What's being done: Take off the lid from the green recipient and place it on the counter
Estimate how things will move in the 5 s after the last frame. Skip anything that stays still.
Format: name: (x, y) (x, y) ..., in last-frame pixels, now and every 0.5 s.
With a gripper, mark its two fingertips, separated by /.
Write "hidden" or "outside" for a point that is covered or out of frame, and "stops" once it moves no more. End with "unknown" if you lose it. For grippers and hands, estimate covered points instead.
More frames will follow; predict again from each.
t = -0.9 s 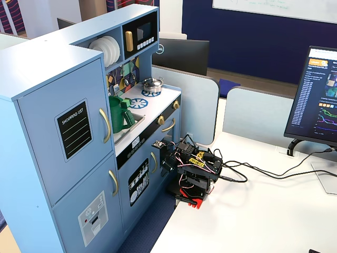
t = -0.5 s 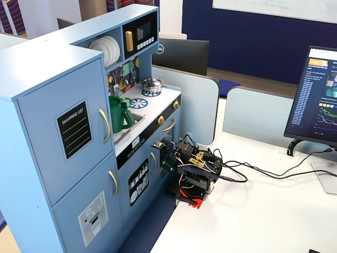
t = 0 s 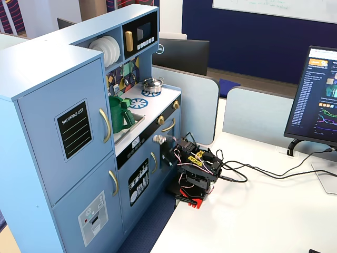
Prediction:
green lid: (116, 102) (116, 102) (116, 102) (116, 101) (115, 99) (115, 96) (125, 90) (148, 83) (149, 89) (149, 101) (146, 106)
black robot gripper: (161, 170)/(160, 167) (135, 122)/(144, 115) (127, 111)/(138, 103) (124, 108)/(131, 100) (122, 104)/(129, 97) (121, 100)/(126, 95) (132, 94)/(136, 90) (153, 88)/(156, 84) (154, 94)/(157, 90) (154, 105)/(157, 102) (151, 109)/(154, 105)

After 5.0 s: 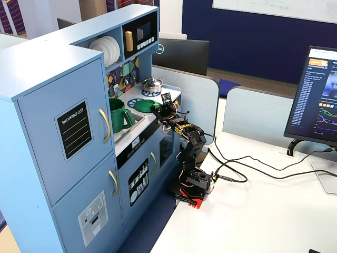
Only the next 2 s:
black robot gripper: (151, 109)/(154, 105) (149, 103)/(157, 100) (151, 124)/(158, 120) (154, 150)/(158, 145) (156, 171)/(157, 166)

